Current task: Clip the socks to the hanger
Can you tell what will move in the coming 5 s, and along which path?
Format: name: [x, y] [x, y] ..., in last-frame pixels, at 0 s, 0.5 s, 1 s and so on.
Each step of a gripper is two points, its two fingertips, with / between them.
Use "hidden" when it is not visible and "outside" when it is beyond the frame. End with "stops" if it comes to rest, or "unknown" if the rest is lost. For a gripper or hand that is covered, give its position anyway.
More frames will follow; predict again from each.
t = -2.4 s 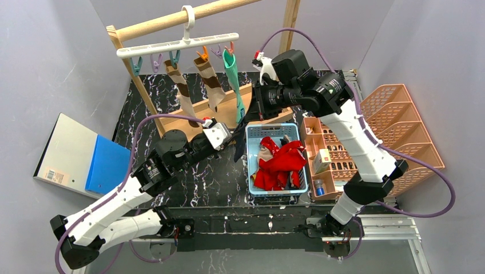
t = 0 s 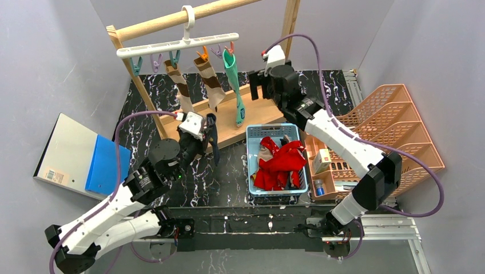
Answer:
dark navy sock: [214, 139] [229, 127] [222, 116] [214, 109] [214, 108] [215, 112] [214, 114] stops
robot's left gripper: [208, 125]/[210, 126] [228, 110]/[229, 111] [212, 99]/[213, 99] [209, 94]/[211, 94] [207, 96]/[209, 96] [210, 100]/[211, 101] [208, 103]/[210, 103] stops
robot's right gripper: [253, 84]/[276, 78] [264, 74]/[267, 74] [249, 73]/[256, 69] [230, 74]/[239, 70] [224, 66]/[234, 59] [215, 67]/[230, 54] [215, 62]/[230, 50] [213, 64]/[227, 53] [209, 62]/[224, 51] [209, 59]/[224, 48] [208, 55]/[224, 44]

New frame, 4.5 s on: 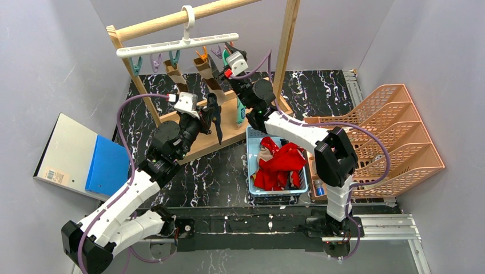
dark navy sock: [215, 117] [215, 117] [215, 117] [215, 117] [215, 117] [215, 117] [216, 115] [218, 110] [222, 100] [228, 96] [231, 93]
robot's left gripper: [210, 105]/[211, 105] [210, 105]/[211, 105] [209, 105]/[211, 105] [209, 105]/[211, 105] [209, 105]/[211, 105] [209, 105]/[211, 105] [210, 104]/[211, 104] [213, 97]/[215, 97] [216, 86]/[217, 86] [223, 78]/[224, 79] [224, 76]/[226, 76]
robot's right gripper: [208, 54]/[224, 43] [207, 56]/[222, 45] [206, 51]/[222, 41] [207, 49]/[220, 41] [209, 48]/[217, 42] [207, 48]/[214, 44] [208, 47]/[214, 44] [212, 46]/[218, 45] [216, 44]/[222, 42] stops

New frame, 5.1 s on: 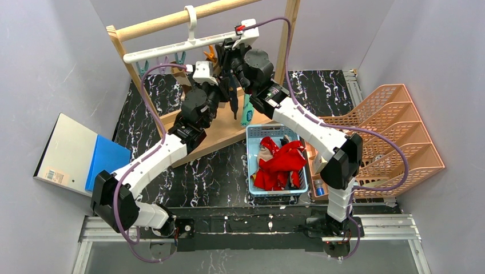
robot's left gripper: [224, 76]/[226, 76] [229, 79]/[230, 79] [231, 80]/[233, 80] [229, 78]/[231, 79] [225, 76]/[226, 77] [223, 74]/[225, 75] [222, 73]/[223, 73] [221, 72]/[222, 72] [221, 70]/[222, 70] [219, 69]/[221, 69] [220, 66]/[222, 66]

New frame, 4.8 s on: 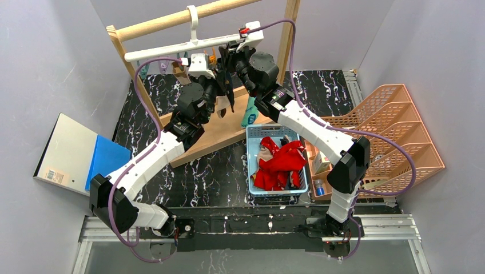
dark navy sock: [228, 86] [229, 84] [229, 84] [229, 84] [229, 84] [228, 83] [228, 83] [226, 81] [225, 78] stops
robot's left gripper: [219, 69]/[221, 69] [221, 66]/[222, 66] [222, 65]/[223, 65] [221, 66]/[223, 66] [221, 65]/[223, 66] [221, 64]/[222, 64] [220, 64]/[223, 65] [212, 68]/[228, 71] [180, 84]/[209, 89] [159, 119]/[187, 121] [159, 132]/[186, 133]
robot's right gripper: [221, 47]/[228, 45] [221, 47]/[228, 45] [221, 47]/[228, 46] [220, 49]/[227, 48] [218, 50]/[228, 48] [214, 46]/[232, 43] [225, 50]/[244, 46] [235, 63]/[254, 58] [238, 67]/[256, 63] [238, 57]/[250, 60] [229, 44]/[236, 51]

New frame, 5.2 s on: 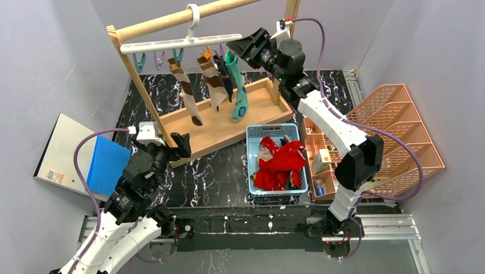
robot's left gripper: [160, 132]/[186, 134] [163, 140]/[189, 141] [162, 146]/[187, 147] [166, 149]/[190, 150] [168, 149]/[192, 151] [170, 150]/[194, 151] stops
robot's right gripper: [229, 43]/[237, 50] [246, 69]/[258, 69] [243, 113]/[257, 108] [274, 152]/[289, 150] [263, 175]/[277, 169] [273, 169]/[279, 167] [269, 156]/[270, 155] [260, 155]/[277, 154] [277, 149]/[290, 156] [285, 151]/[285, 151] [284, 153]/[294, 154]

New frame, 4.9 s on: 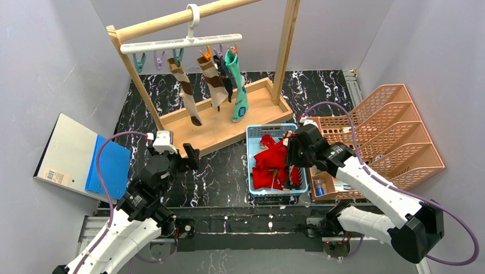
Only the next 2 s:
navy and grey sock: [290, 180] [290, 180] [285, 159] [267, 137] [251, 125]
robot's right gripper: [285, 161]/[295, 161] [287, 176]/[299, 176] [290, 162]/[290, 162] [278, 131]/[278, 131] [269, 138]/[269, 138]

